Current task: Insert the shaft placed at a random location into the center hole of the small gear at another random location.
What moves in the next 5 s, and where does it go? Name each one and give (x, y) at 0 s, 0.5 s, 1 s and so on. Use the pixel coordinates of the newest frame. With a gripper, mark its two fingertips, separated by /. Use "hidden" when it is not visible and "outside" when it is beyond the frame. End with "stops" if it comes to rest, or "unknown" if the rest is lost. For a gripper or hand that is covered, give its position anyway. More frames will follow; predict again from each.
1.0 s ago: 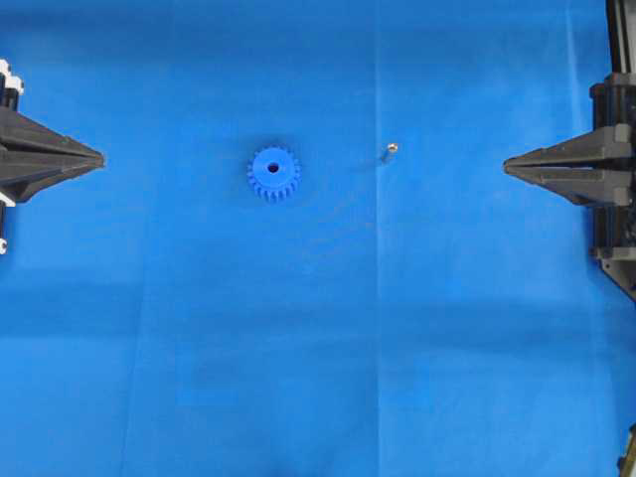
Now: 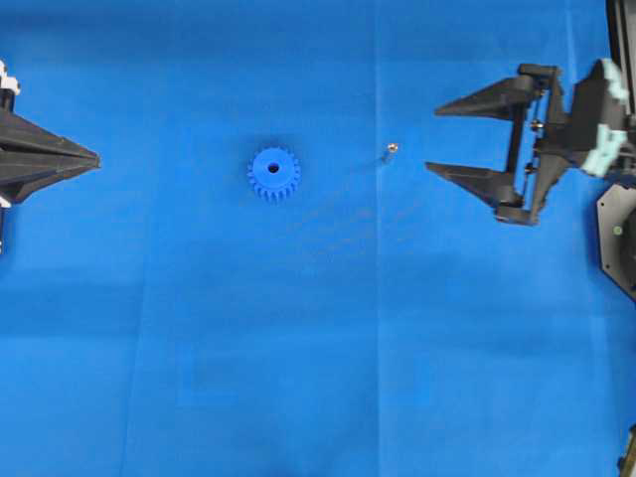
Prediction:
small metal shaft: (390, 152) (390, 152) (390, 152) (391, 149) (388, 140) (366, 137) (300, 144) (266, 154) stops
robot's right gripper: (429, 162)/(442, 103) (393, 156)/(410, 114) (383, 155)/(397, 122) (388, 143)/(390, 138) (388, 132)/(390, 127) (369, 128)/(370, 123) (283, 138)/(285, 133) (256, 148)/(258, 142) (259, 155)/(260, 150) (259, 154)/(260, 149) (262, 149)/(264, 143)

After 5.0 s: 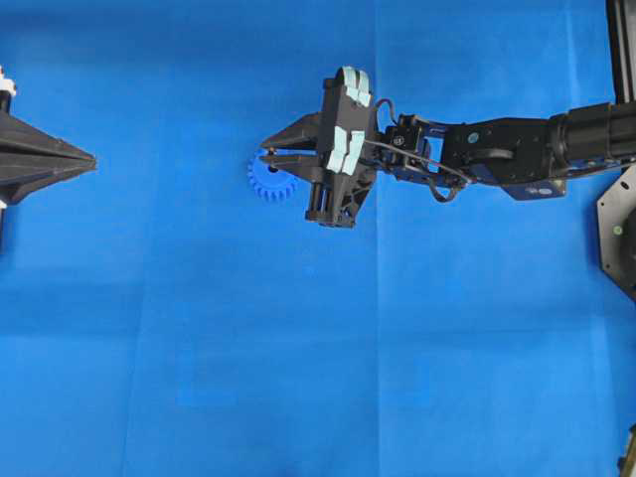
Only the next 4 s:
small metal shaft: (270, 154) (269, 159) (273, 165) stops
robot's right gripper: (262, 149)/(264, 144) (261, 154)/(263, 149) (266, 161)/(267, 156) (266, 162)/(268, 157) (260, 182)/(274, 137) (256, 172)/(271, 121) (263, 176)/(277, 124) (315, 179)/(328, 126) (332, 179)/(345, 126)

